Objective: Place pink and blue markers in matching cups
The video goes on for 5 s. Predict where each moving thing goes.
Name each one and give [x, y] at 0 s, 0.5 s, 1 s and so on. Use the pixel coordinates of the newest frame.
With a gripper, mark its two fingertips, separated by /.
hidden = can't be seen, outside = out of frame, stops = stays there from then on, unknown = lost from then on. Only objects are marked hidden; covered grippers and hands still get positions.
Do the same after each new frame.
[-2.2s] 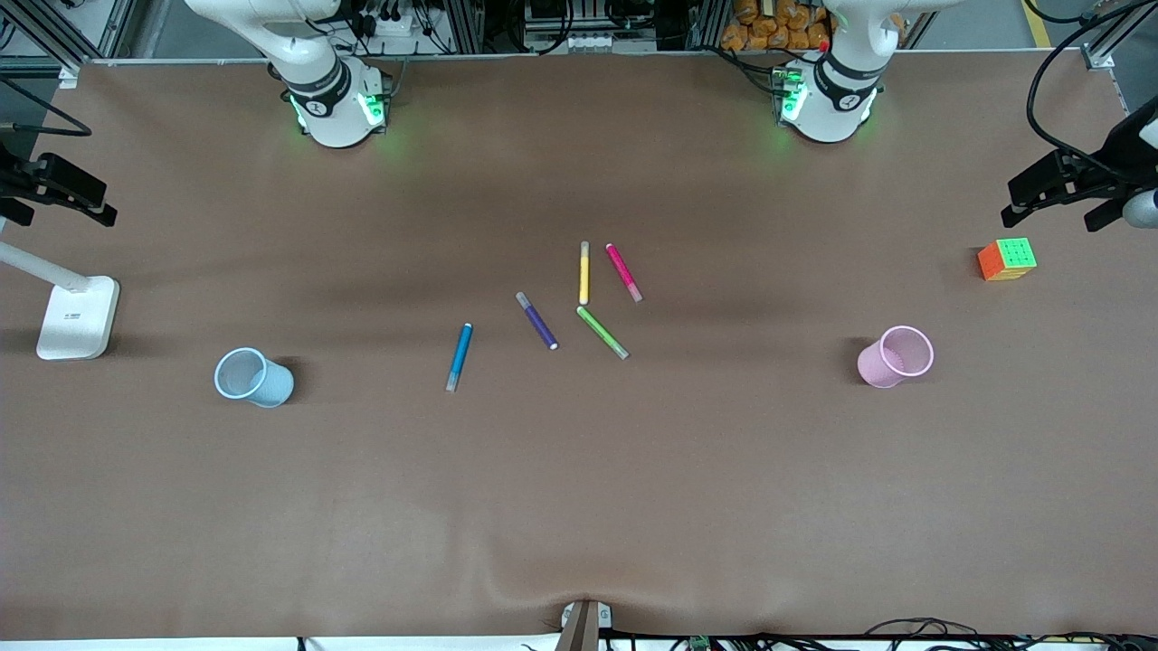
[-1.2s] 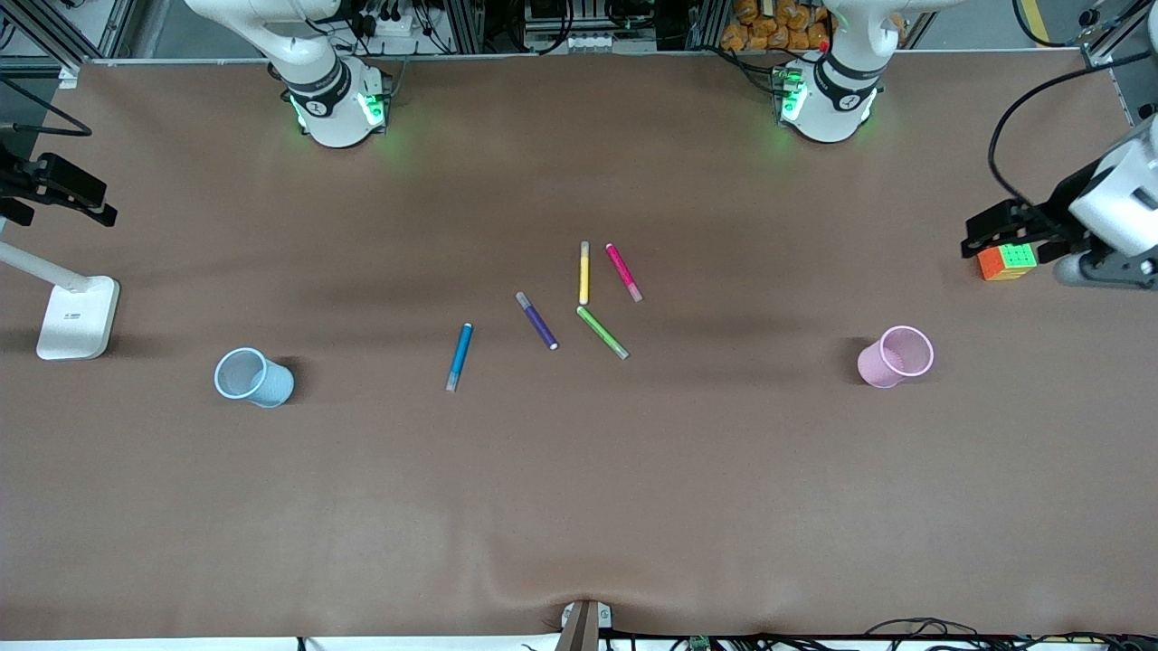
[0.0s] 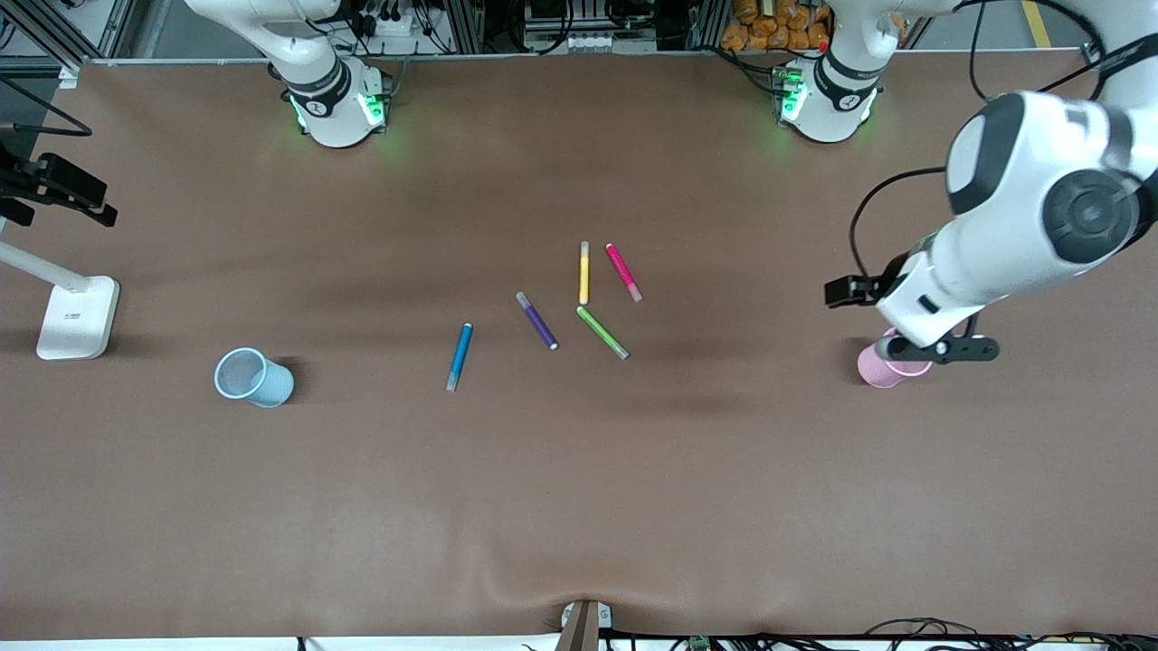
robot's left gripper: [837, 304]/[899, 303] [776, 320]/[834, 310] [716, 318]/[769, 302] [667, 308]/[715, 292] [642, 305]/[685, 287] [625, 294]/[666, 277] [629, 294]/[660, 282] [628, 298]/[657, 286] [632, 297]/[651, 290] stops

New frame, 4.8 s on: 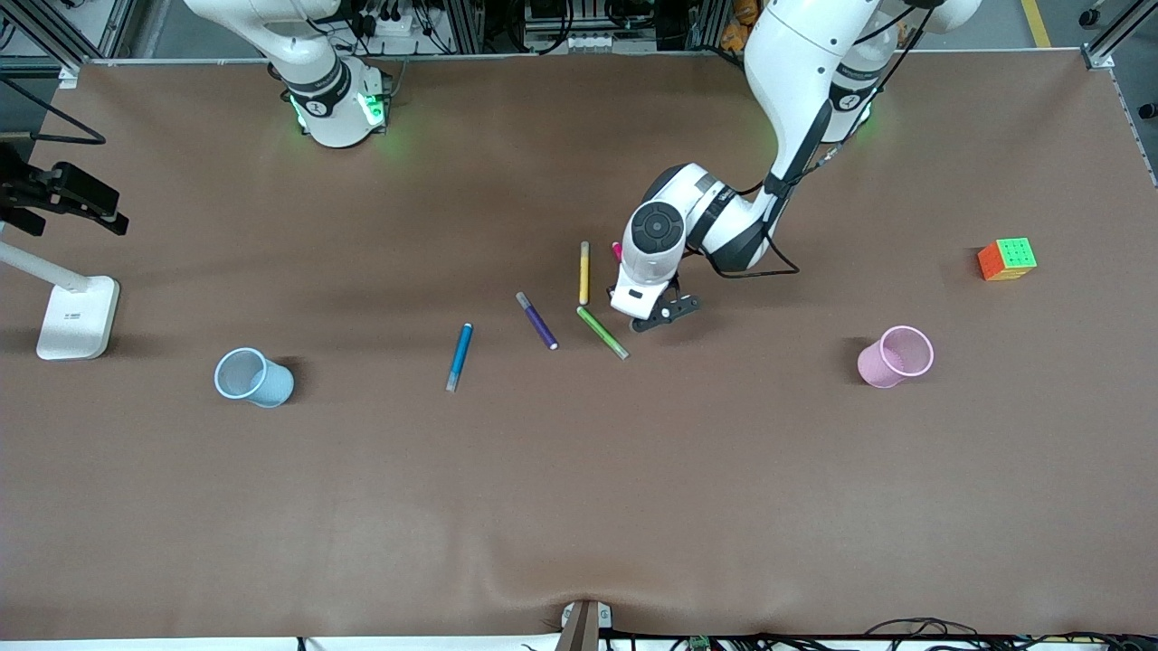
blue marker: [460, 356] [460, 356] [460, 356] [460, 356] [460, 356] [460, 356] [460, 356] [459, 356] [455, 356] [411, 349] [293, 344]
robot's left gripper: [637, 297]/[644, 294] [654, 309]/[662, 306] [714, 333]/[722, 330] [775, 360]/[785, 357] [834, 384]/[845, 381] [888, 400]/[900, 398] [934, 413]/[946, 411] [941, 421]/[953, 419] [916, 403]/[927, 401] [913, 391]/[924, 389] [897, 395]/[941, 386]
robot's right gripper: [45, 229]/[122, 228] [67, 237]/[143, 234] [166, 290]/[232, 282] [239, 344]/[300, 337] [353, 369]/[409, 367] [413, 391]/[462, 391] [425, 389]/[471, 389] [428, 384]/[471, 386] [448, 384]/[457, 384] [409, 380]/[418, 378] [296, 381]/[306, 378]

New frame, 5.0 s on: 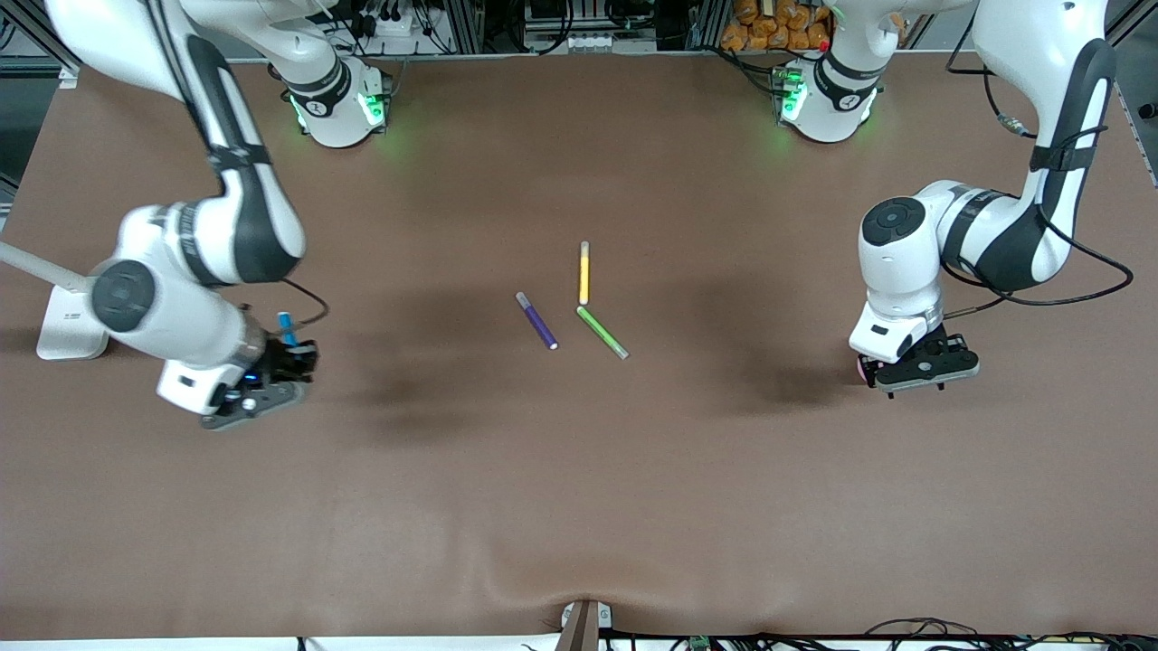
blue marker: [291, 344] [236, 356] [220, 365] [234, 372] [248, 378] [252, 379] stops
robot's left gripper: [897, 395]/[941, 386] [890, 411]/[952, 399] [887, 420]/[953, 410] [912, 411]/[982, 399] [901, 351]/[971, 344] [920, 286]/[991, 284] [948, 263]/[1020, 265] [953, 252]/[1026, 254] [957, 252]/[1030, 254] [968, 253]/[1042, 255] [988, 253]/[1061, 256]
robot's right gripper: [295, 381]/[304, 378] [239, 384]/[247, 377] [213, 389]/[219, 380] [214, 381]/[219, 371] [229, 381]/[232, 371] [234, 381]/[237, 371] [223, 393]/[233, 343] [190, 390]/[204, 334] [158, 370]/[189, 320] [107, 346]/[158, 312] [91, 295]/[157, 283]

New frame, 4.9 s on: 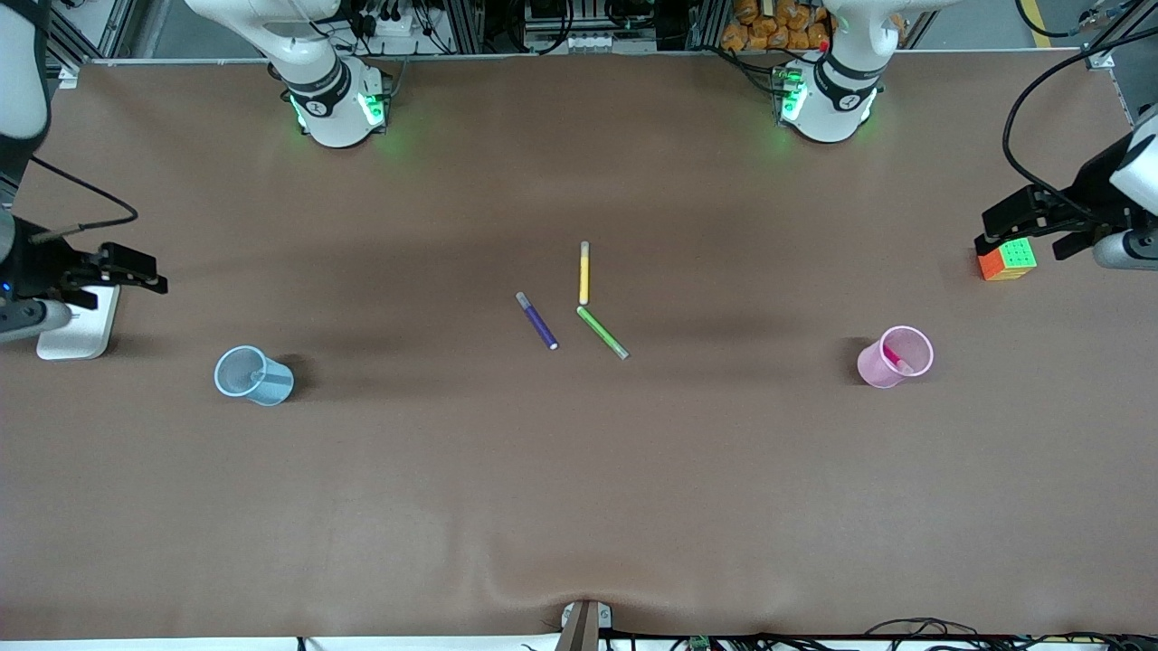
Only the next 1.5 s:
robot's right gripper: [97, 301]/[161, 286] [70, 258]/[136, 259] [46, 230]/[116, 234] [46, 232]/[116, 236]

